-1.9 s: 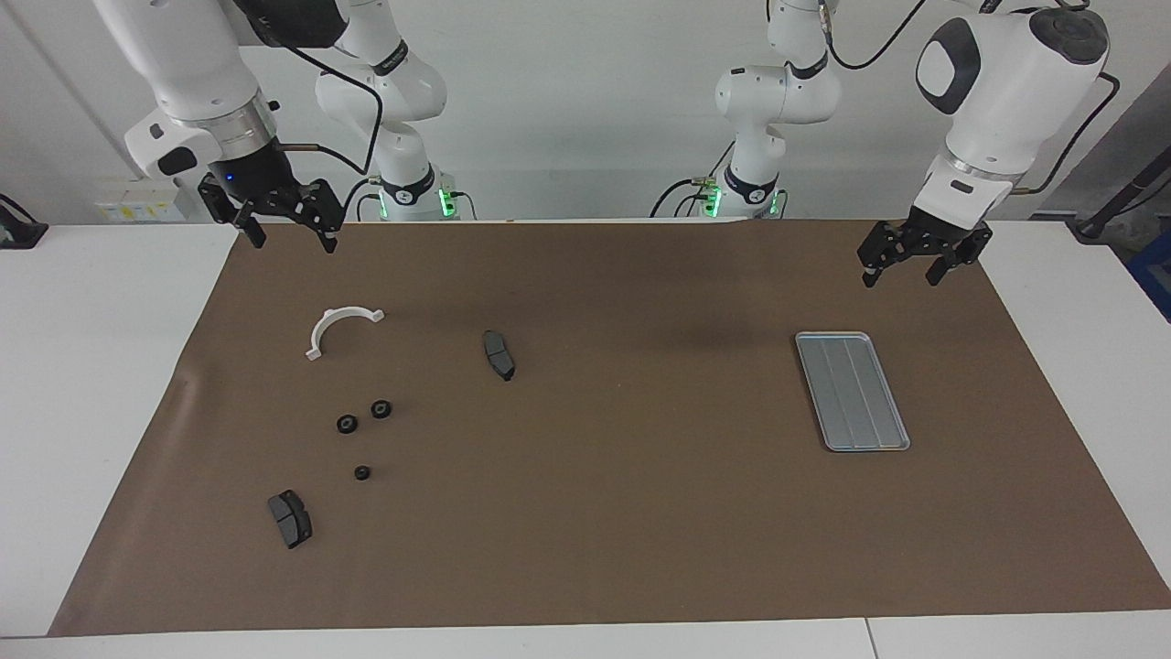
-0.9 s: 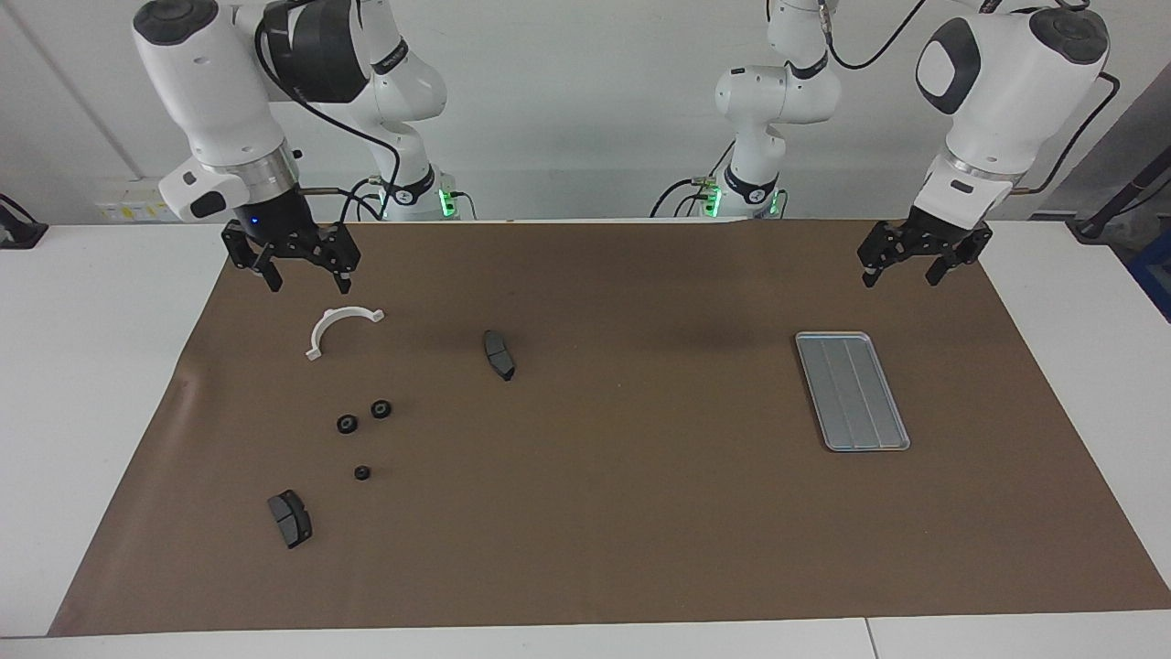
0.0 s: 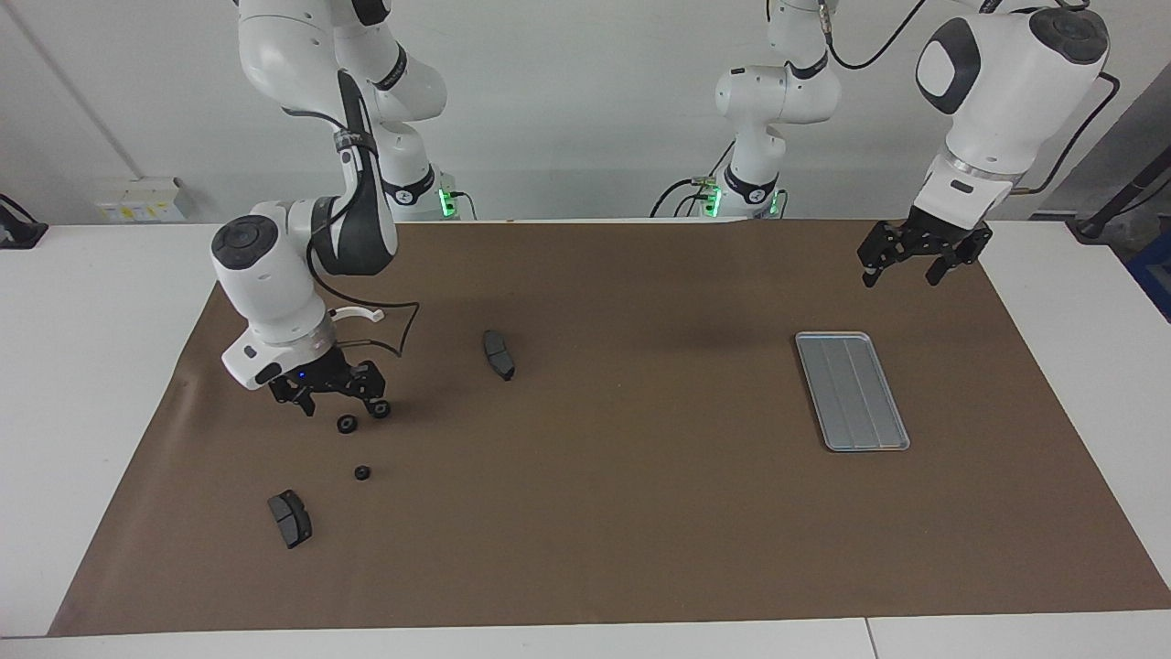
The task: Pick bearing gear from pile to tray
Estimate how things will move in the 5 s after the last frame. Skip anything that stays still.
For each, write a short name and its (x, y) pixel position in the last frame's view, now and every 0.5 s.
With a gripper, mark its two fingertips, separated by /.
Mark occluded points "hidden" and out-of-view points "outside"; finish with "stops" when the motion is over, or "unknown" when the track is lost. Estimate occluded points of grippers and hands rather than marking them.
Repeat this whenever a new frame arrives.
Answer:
black bearing gear: (348, 423) (348, 423) (348, 423) (348, 423) (347, 423) (346, 423) (349, 402) (473, 378) (580, 368) (622, 377) (628, 383)
robot's right gripper: (313, 412)/(370, 409) (312, 423)/(365, 421) (322, 422)/(367, 421) (325, 426)/(363, 425) (327, 426)/(363, 426) (335, 427)/(354, 427) (336, 406)/(357, 406) (458, 379)/(478, 382) (577, 369)/(596, 372) (619, 381)/(637, 385) (611, 381)/(646, 389)

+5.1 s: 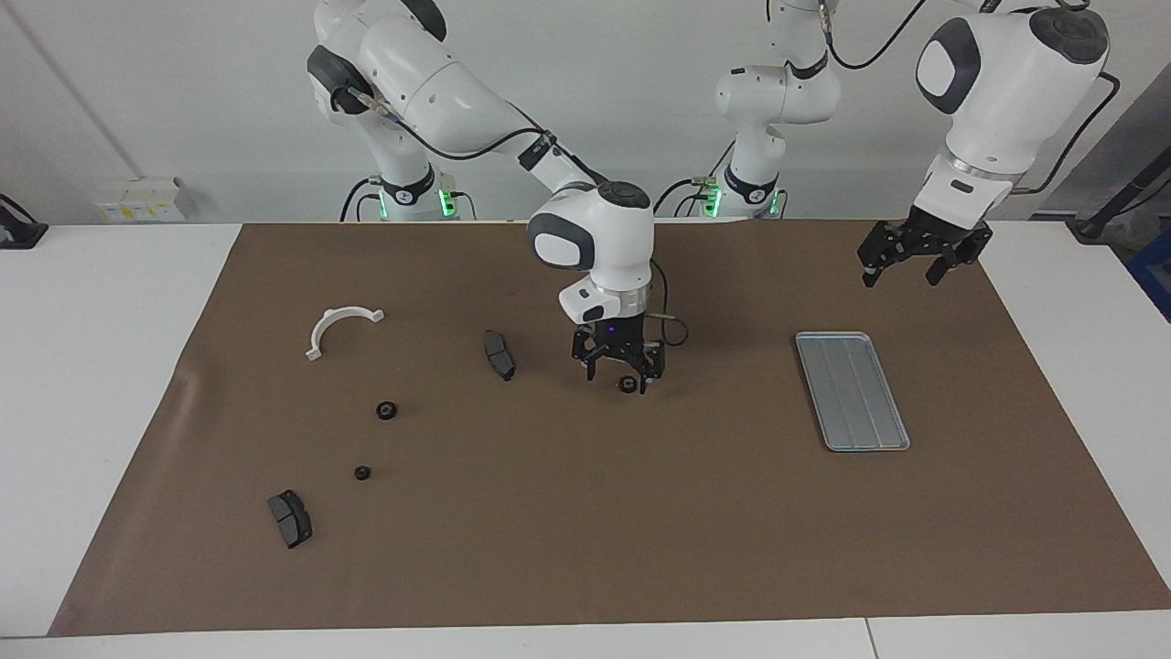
robot's right gripper: (597, 381)/(642, 392) (487, 408)/(542, 419) (369, 439)/(429, 436) (314, 457)/(373, 448) (327, 476)/(381, 468) (347, 471)/(374, 467) (349, 470)/(374, 466) (348, 472)/(374, 468) stops

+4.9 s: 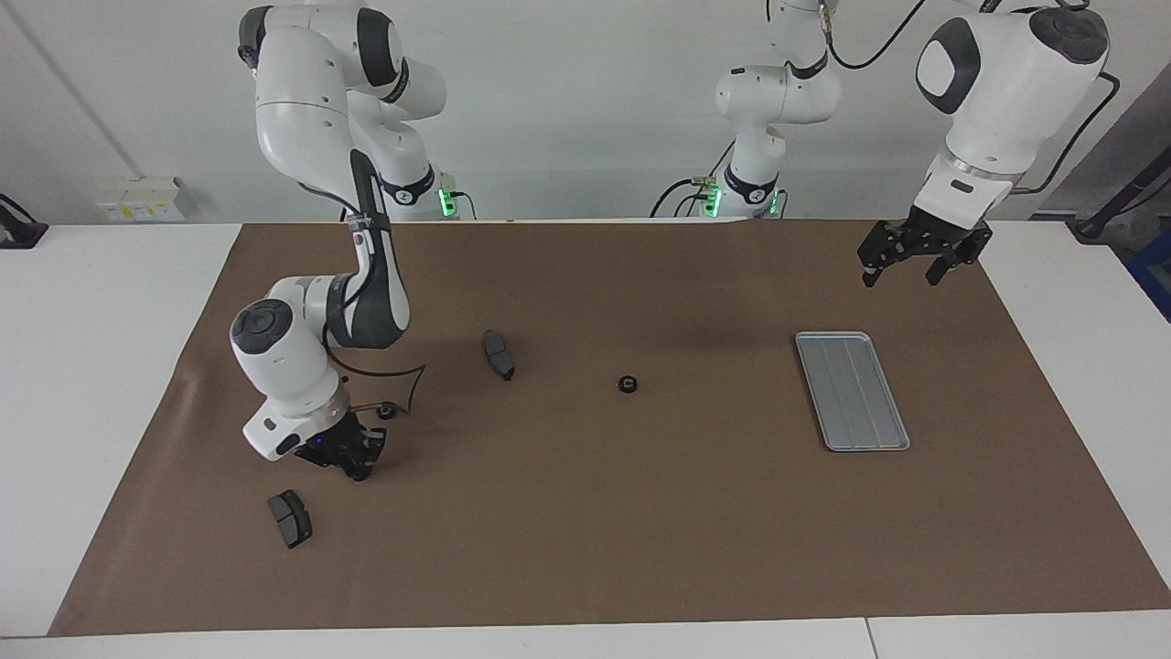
small black bearing gear: (360, 472) (355, 459) (333, 404) (346, 362) (407, 335) (449, 339) (471, 344) (480, 346) stops
robot's left gripper: (873, 281)/(932, 279) (873, 281)/(932, 279) (873, 281)/(932, 279) (873, 281)/(932, 279) (816, 284)/(876, 283) (667, 318)/(722, 314) (610, 380)/(661, 374) (600, 395)/(648, 387) (604, 395)/(650, 388) (607, 392)/(638, 388) (616, 391)/(634, 388)
robot's right gripper: (352, 472)/(365, 471) (347, 458)/(361, 458) (326, 402)/(341, 402) (324, 348)/(340, 348) (399, 330)/(414, 332) (440, 335)/(454, 337) (462, 341)/(476, 342) (473, 342)/(487, 344) stops

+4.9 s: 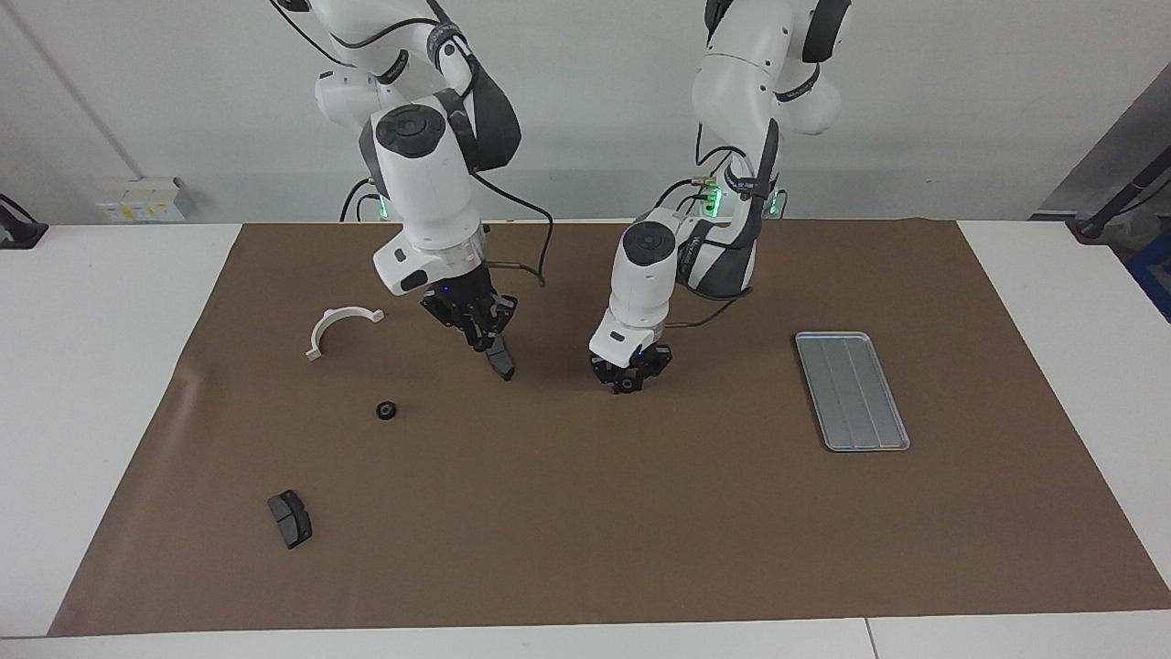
black bearing gear: (628, 384) (628, 384) (754, 414) (825, 417) (839, 410) stops
small black bearing gear: (483, 346) (485, 346) (543, 354) (587, 371) (605, 387) stops
robot's left gripper: (614, 391)/(636, 388) (618, 392)/(636, 389) (740, 432)/(759, 429) (840, 422)/(859, 421) (831, 414)/(857, 415) (785, 421)/(826, 417) (658, 400)/(694, 396) (601, 394)/(632, 392) (593, 393)/(620, 392) stops
robot's right gripper: (474, 342)/(488, 344) (476, 342)/(490, 344) (536, 347)/(549, 350) (584, 368)/(597, 369) (602, 389)/(615, 391) (580, 378)/(628, 385) (523, 372)/(577, 380) (416, 400)/(474, 398) (360, 408)/(416, 400) (358, 412)/(410, 401) (370, 411)/(406, 403)

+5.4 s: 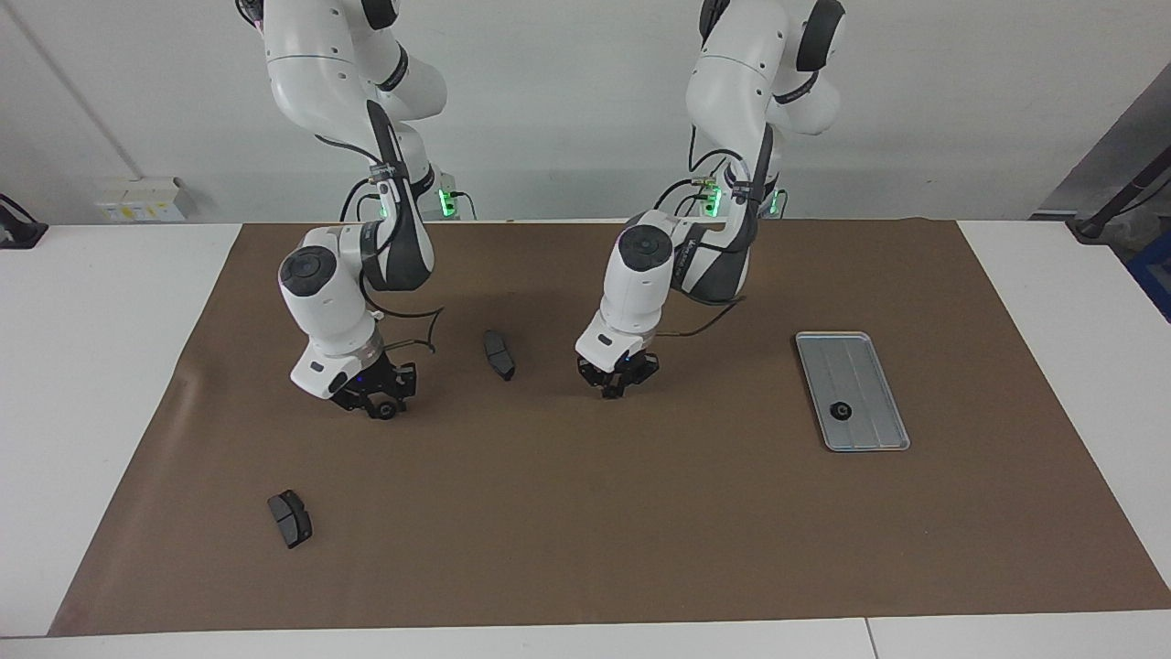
black bearing gear: (386, 410) (386, 410) (386, 408) (453, 391) (551, 373) (598, 377) (602, 388) stops
small black bearing gear: (611, 392) (747, 428) (867, 408) (860, 398) stops
robot's left gripper: (604, 395)/(616, 394) (750, 430)/(763, 429) (865, 411)/(879, 413) (854, 396)/(872, 399) (834, 402)/(873, 405) (772, 403)/(811, 402) (738, 403)/(773, 399) (659, 410)/(690, 404) (602, 406)/(633, 404) (589, 397)/(619, 395) (589, 395)/(617, 394)
robot's right gripper: (374, 415)/(402, 408) (374, 417)/(400, 412) (377, 415)/(396, 411) (435, 398)/(455, 397) (551, 371)/(570, 373) (593, 385)/(611, 388) (584, 386)/(623, 392) (514, 387)/(566, 399) (419, 389)/(477, 400) (319, 350)/(382, 356) (230, 271)/(299, 275)

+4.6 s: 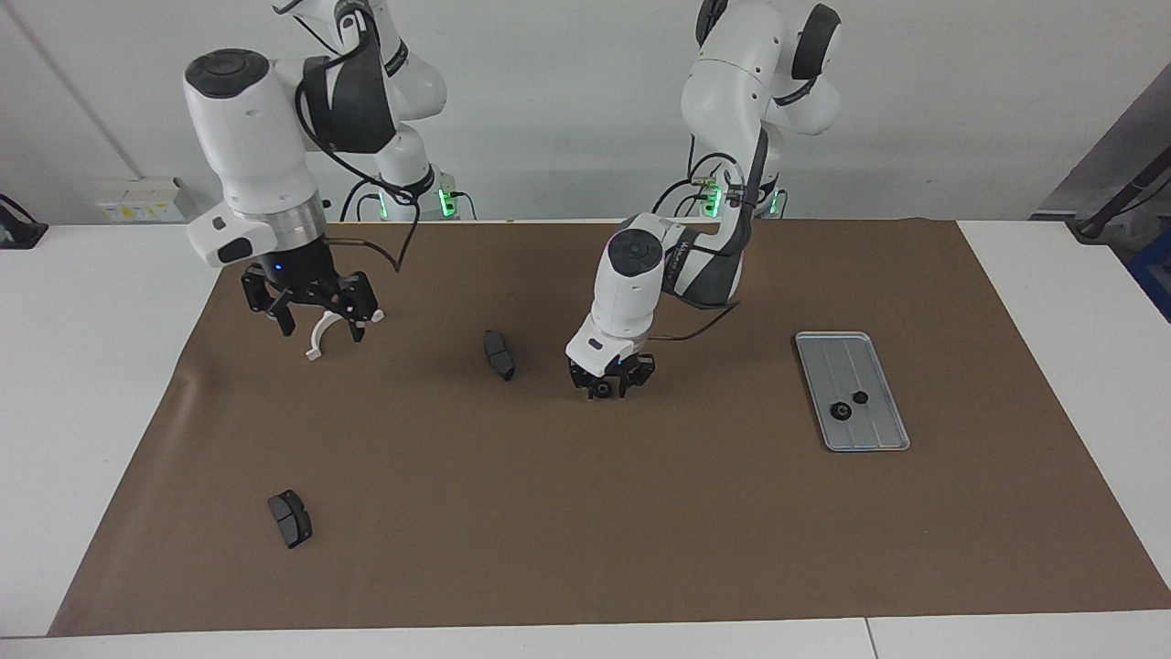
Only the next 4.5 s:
black bearing gear: (602, 388) (602, 388) (602, 388) (617, 394) (724, 421) (843, 397) (842, 379) stops
robot's left gripper: (590, 396)/(619, 395) (588, 394)/(616, 393) (590, 391)/(611, 391) (595, 393)/(612, 392) (726, 429)/(745, 428) (844, 396)/(864, 398) (835, 367)/(865, 372) (840, 363)/(882, 370) (880, 315)/(937, 321) (921, 264)/(988, 267)
robot's right gripper: (293, 332)/(357, 338) (224, 259)/(293, 263) (238, 263)/(306, 266) (247, 256)/(314, 258) (252, 247)/(318, 249) stops

